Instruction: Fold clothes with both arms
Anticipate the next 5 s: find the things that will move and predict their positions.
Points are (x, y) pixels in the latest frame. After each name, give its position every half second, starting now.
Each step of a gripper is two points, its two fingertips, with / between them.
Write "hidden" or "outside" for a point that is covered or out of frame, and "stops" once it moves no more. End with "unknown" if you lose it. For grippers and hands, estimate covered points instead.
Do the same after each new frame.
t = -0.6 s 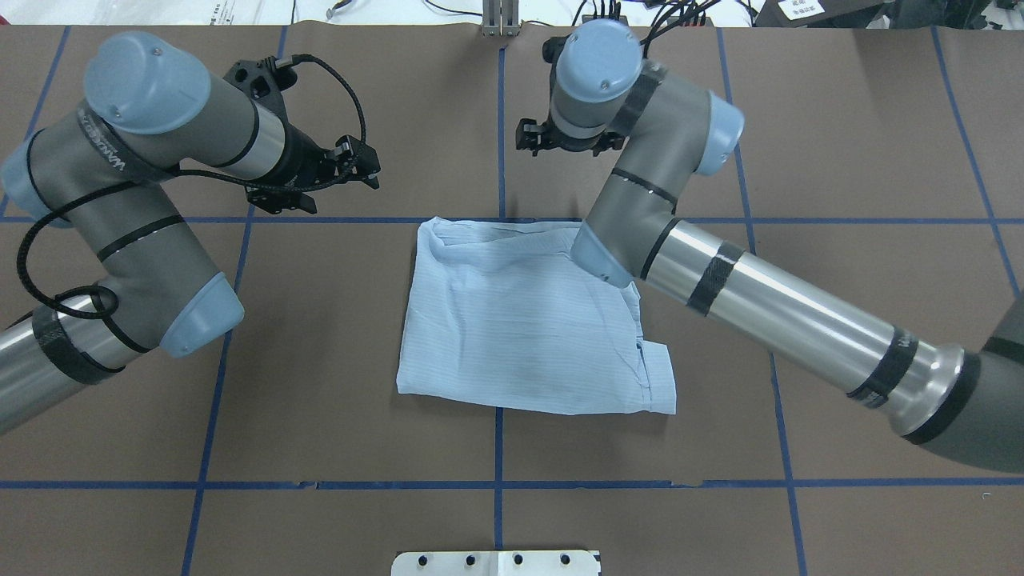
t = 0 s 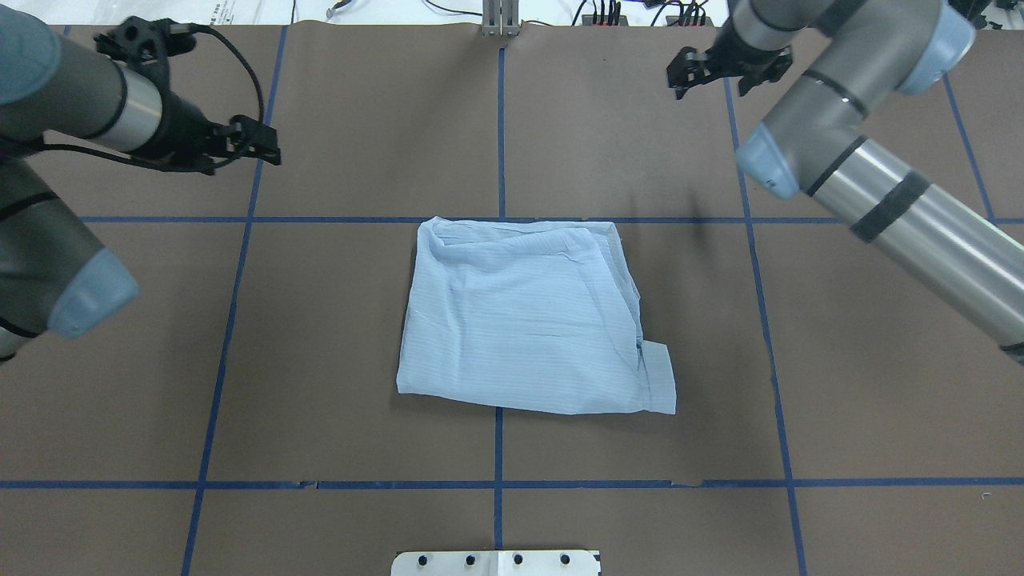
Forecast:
robot's left gripper: (173, 147)/(236, 145) outside/(44, 102) outside outside outside outside outside outside outside stops
robot's right gripper: (728, 85)/(787, 78) (913, 101)/(972, 84) outside outside outside outside outside outside stops

